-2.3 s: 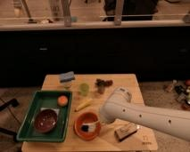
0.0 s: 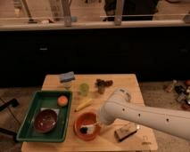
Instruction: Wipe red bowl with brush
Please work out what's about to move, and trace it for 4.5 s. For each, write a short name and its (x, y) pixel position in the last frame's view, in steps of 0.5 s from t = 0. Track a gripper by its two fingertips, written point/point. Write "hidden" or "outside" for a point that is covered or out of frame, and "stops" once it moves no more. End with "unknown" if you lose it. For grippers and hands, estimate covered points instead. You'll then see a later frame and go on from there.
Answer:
brush with black bristles: (93, 127) (94, 126) (92, 125) (89, 127) (89, 126) (90, 123) (91, 122) (92, 124) (92, 125) (93, 121)
robot's right gripper: (98, 123)/(98, 121) (99, 122)/(99, 120) (98, 119)/(97, 118) (94, 120)/(93, 119) (94, 121)/(93, 120) (97, 118)/(96, 117) (92, 115)/(92, 114) (89, 118)/(88, 117) (100, 119)/(99, 118) (101, 115)/(100, 114)

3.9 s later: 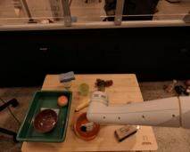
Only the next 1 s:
brush with black bristles: (92, 125) (93, 122) (93, 120)
robot's right gripper: (97, 119)/(96, 118) (102, 116)/(101, 115) (96, 115)/(95, 114)

